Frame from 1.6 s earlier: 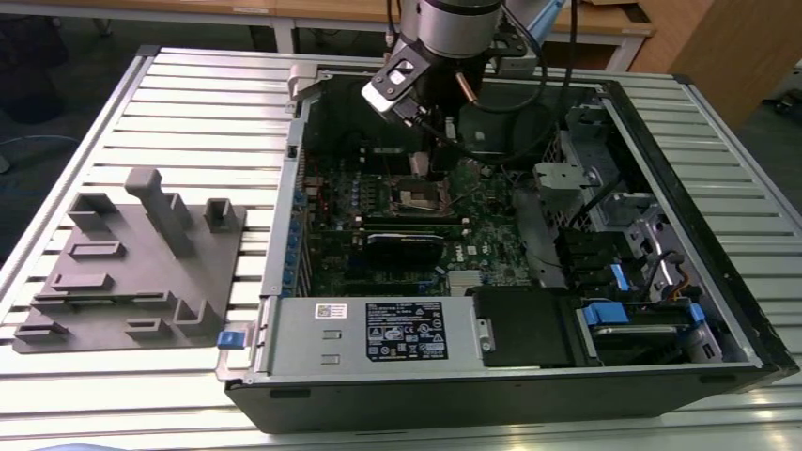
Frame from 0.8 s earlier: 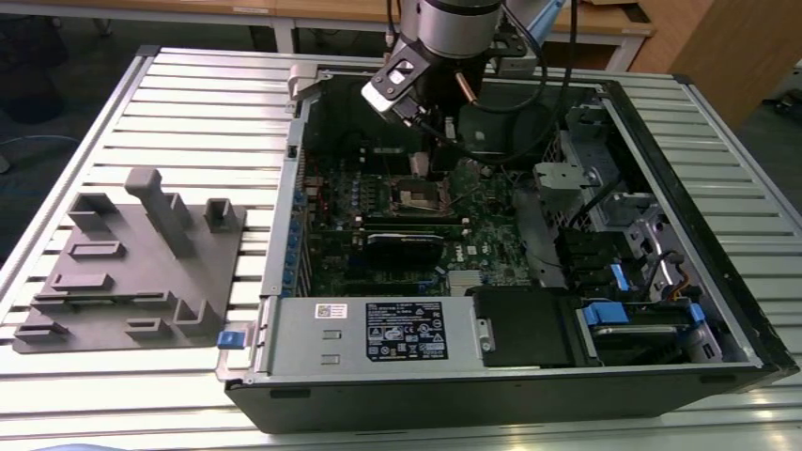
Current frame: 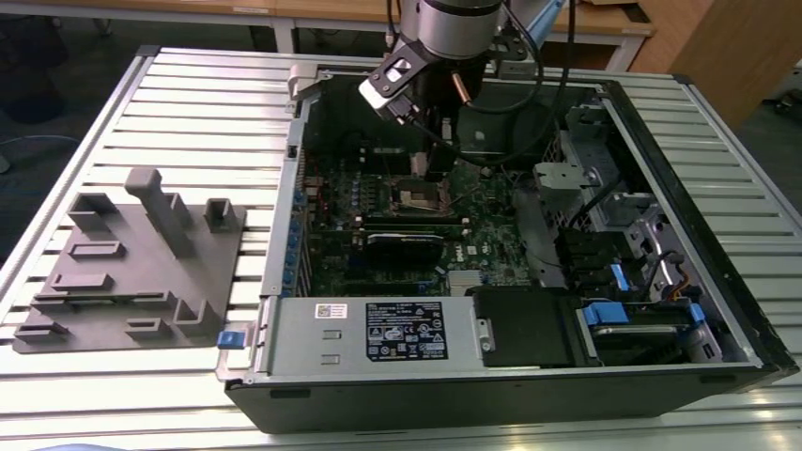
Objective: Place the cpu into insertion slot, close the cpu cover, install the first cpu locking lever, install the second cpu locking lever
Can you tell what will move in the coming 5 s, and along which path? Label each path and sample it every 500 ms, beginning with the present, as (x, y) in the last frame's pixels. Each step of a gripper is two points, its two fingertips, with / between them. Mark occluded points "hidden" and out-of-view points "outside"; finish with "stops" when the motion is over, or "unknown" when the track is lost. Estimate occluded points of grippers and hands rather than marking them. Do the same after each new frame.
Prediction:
gripper: (434, 180)/(432, 156) (434, 180)/(432, 156) (433, 181)/(431, 158) (433, 182)/(431, 158) (432, 182)/(430, 158) (430, 183)/(428, 159) (429, 183)/(426, 160) (429, 187)/(425, 163) (428, 191)/(424, 168) stops

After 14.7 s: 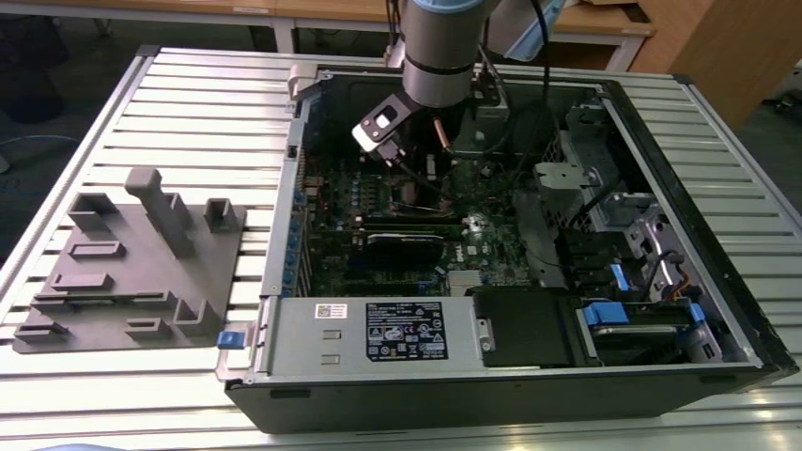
gripper: (422, 207)/(419, 181) (423, 201)/(421, 174) (423, 196)/(421, 170) (424, 195)/(421, 169) (424, 195)/(421, 169) (424, 195)/(421, 169) (423, 192)/(422, 173) (423, 186)/(422, 179) stops

